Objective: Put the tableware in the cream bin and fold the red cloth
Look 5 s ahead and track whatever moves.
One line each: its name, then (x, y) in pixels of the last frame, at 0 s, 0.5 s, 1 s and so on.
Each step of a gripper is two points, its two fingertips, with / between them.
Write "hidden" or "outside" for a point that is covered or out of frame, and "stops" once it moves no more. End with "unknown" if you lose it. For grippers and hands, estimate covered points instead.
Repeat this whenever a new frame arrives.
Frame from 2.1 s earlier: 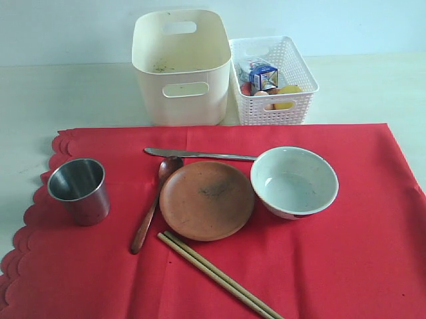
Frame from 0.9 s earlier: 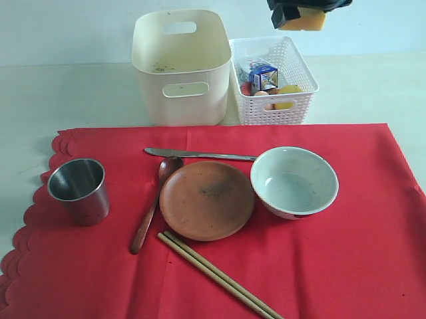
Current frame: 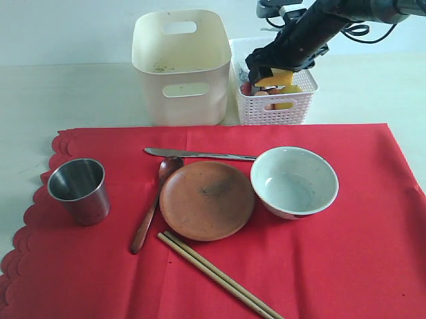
yellow cheese wedge: (276, 78) (270, 84) (266, 87) stops
robot's right gripper: (252, 79)/(282, 73) (251, 78)/(283, 71) (255, 49)/(290, 41) (272, 34)/(312, 26) (291, 13)/(337, 6) outside outside (346, 62)/(403, 54) (338, 138)/(391, 130) (314, 163)/(363, 159) (321, 186)/(330, 185)

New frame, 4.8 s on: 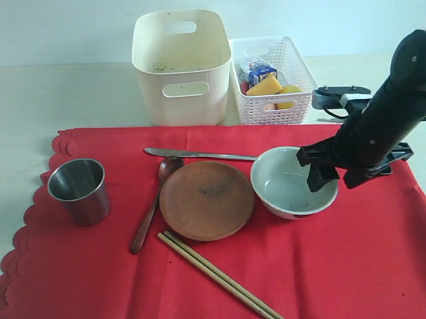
white ceramic bowl: (294, 183) (299, 174) (296, 84) (243, 2) (196, 0) (183, 22) (186, 46) (190, 65) (195, 85) stops
robot's right gripper: (310, 186)/(348, 183) (324, 174)/(327, 174) (322, 87)/(325, 87) outside outside (210, 20)/(212, 20) (210, 52)/(212, 52) (203, 65)/(218, 66) (208, 9)/(232, 9) outside outside

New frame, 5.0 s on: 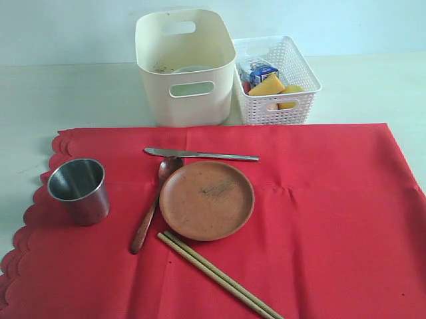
robot's right gripper: outside outside (232, 76)/(257, 78) (255, 156)/(279, 154) (276, 214)/(298, 206) (228, 246)/(247, 230) (227, 254)/(247, 233) (228, 294)/(247, 267) (220, 293)/(238, 267) (221, 300)/(239, 276) (219, 299)/(236, 277)

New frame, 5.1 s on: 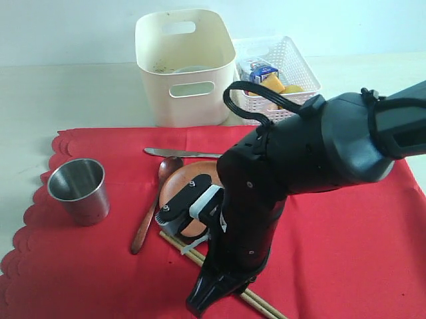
pair of wooden chopsticks: (226, 277) (239, 269) (226, 230) (175, 146) (146, 83) (149, 52) (153, 25) (154, 23) (162, 49) (174, 70) (154, 62)
brown wooden plate: (207, 200) (214, 194) stops
robot's right gripper: (223, 295)/(236, 277) (230, 276)/(238, 265) (227, 253)/(236, 242) (164, 150)/(175, 141) (127, 68)/(140, 60) (140, 14)/(151, 9) outside outside (140, 17)/(150, 13) (173, 57)/(182, 55) (157, 30)/(196, 22)

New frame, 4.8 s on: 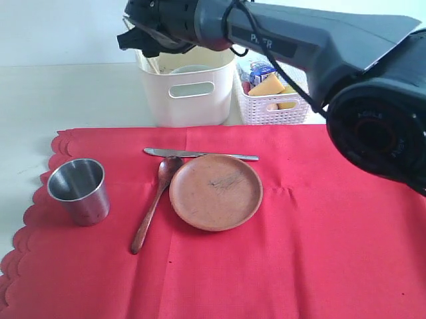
steel cup: (79, 191) (79, 191) (79, 191) (79, 191) (79, 191) (79, 191) (79, 191) (79, 189) (79, 180) (103, 90) (162, 25)
robot's right gripper: (159, 42)/(196, 34) (142, 26)/(184, 17) (126, 35)/(168, 28) (92, 65)/(136, 53) (11, 115)/(63, 99) (45, 162)/(88, 141) (67, 173)/(106, 154) (82, 190)/(116, 173) (100, 177)/(102, 176) (119, 78)/(121, 78) outside

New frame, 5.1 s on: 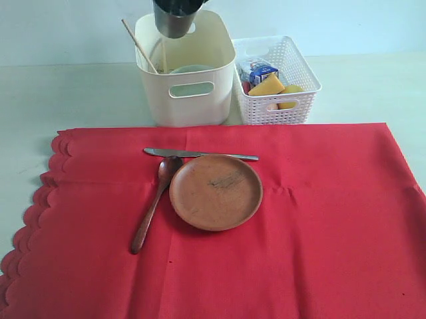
pair of wooden chopsticks: (157, 62) (155, 61) (157, 61) (162, 63) (169, 68) stops
steel cup: (175, 14) (184, 60) (190, 73) (194, 77) (199, 80) stops
robot's right gripper: outside (199, 56)/(201, 56) (191, 72)/(213, 67) (185, 47)/(225, 40) (191, 16)/(235, 10) outside outside (204, 75)/(243, 67) (240, 172)/(276, 159) (244, 175)/(276, 177) (233, 193)/(263, 200)

